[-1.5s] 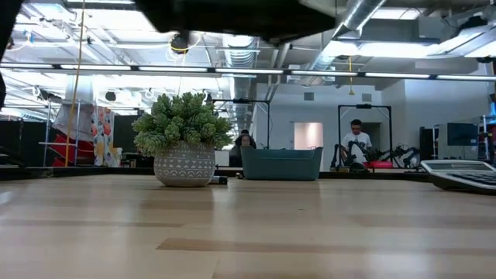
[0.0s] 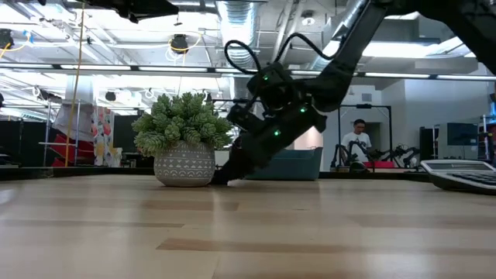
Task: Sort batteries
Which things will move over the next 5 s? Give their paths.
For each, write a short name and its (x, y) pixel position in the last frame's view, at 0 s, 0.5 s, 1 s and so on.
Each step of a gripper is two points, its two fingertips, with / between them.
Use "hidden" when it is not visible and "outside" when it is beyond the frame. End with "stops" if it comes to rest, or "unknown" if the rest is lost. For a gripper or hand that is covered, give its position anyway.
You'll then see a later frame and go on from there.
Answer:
black battery: (218, 181) (219, 181) (221, 181) (230, 160) (261, 120) hidden hidden hidden hidden hidden hidden
robot's left gripper: (178, 10)/(178, 10) (177, 14)/(177, 14) (177, 14)/(177, 14) (177, 16)/(177, 16) (177, 17)/(177, 17) (179, 19)/(179, 19) (192, 33)/(192, 33) (198, 33)/(198, 33) (196, 25)/(196, 25) (195, 19)/(195, 19) (194, 27)/(194, 27)
robot's right gripper: (213, 181)/(217, 179) (216, 189)/(218, 188) (218, 189)/(219, 189) (231, 165)/(231, 165) (262, 125)/(262, 125) (307, 58)/(304, 59) outside outside outside outside outside

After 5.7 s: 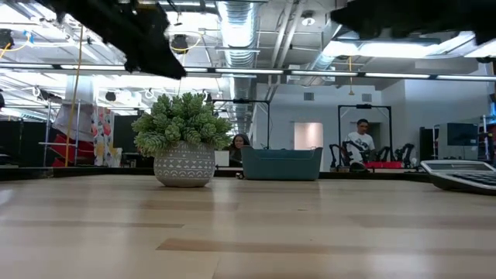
robot's left gripper: (180, 76)/(185, 74) (175, 99)/(179, 101) (152, 102)/(153, 104) (102, 90)/(98, 88) outside outside outside outside outside outside outside
robot's right gripper: (348, 7)/(332, 16) (305, 39)/(306, 43) (274, 52)/(277, 56) (247, 77)/(251, 77) (248, 69)/(252, 70) (240, 55)/(242, 58) (238, 53)/(240, 57) (237, 49)/(237, 53) (238, 52)/(238, 57) stops

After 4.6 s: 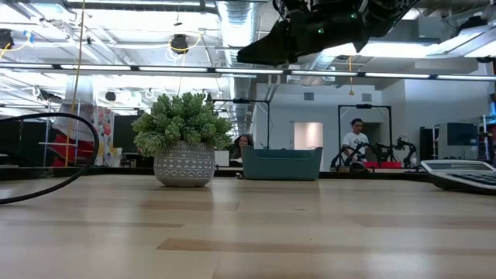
robot's left gripper: outside outside outside outside outside (79, 123)/(74, 125) (163, 75)/(162, 76) (237, 53)/(237, 53) (264, 45)/(264, 44) (269, 95)/(270, 94) (265, 114)/(270, 112)
robot's right gripper: (238, 54)/(238, 58) (238, 54)/(238, 58) (238, 55)/(238, 59) (239, 57)/(239, 61) (246, 48)/(245, 53) (263, 21)/(262, 27) outside/(290, 2) outside outside outside outside

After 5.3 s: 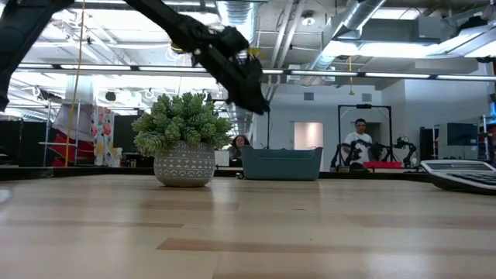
robot's left gripper: (259, 111)/(265, 108) (219, 57)/(220, 55) (113, 31)/(111, 28) (39, 24)/(33, 19) outside outside outside outside outside outside outside
robot's right gripper: outside outside/(312, 6) (282, 17)/(279, 22) (247, 22)/(245, 26) (229, 30)/(228, 33) (227, 23)/(226, 27) (226, 14)/(224, 19) stops

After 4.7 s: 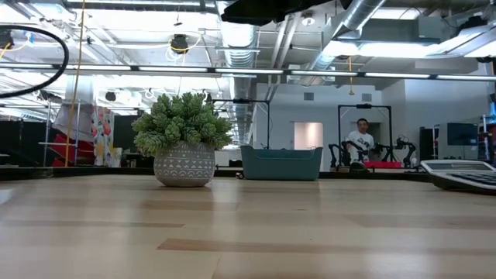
robot's left gripper: outside outside outside outside outside outside outside outside outside outside (96, 158)/(90, 160)
robot's right gripper: (225, 11)/(223, 17) (225, 11)/(223, 18) (224, 8)/(222, 15) (226, 12)/(224, 19) (226, 12)/(224, 20) (226, 13)/(224, 20) (227, 15)/(225, 22) (226, 14)/(224, 21) (226, 14)/(224, 21) outside/(226, 7) outside

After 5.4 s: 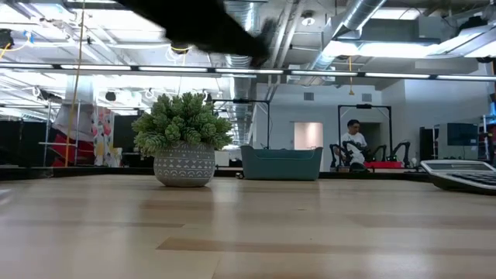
robot's left gripper: (265, 58)/(264, 58) (426, 2)/outside outside outside outside outside outside (284, 7)/(284, 7) (222, 81)/(222, 81) (204, 101)/(207, 101) (190, 112)/(194, 112)
robot's right gripper: outside outside outside outside outside outside outside outside (272, 16)/(269, 20) (251, 66)/(252, 67) (223, 105)/(222, 105)

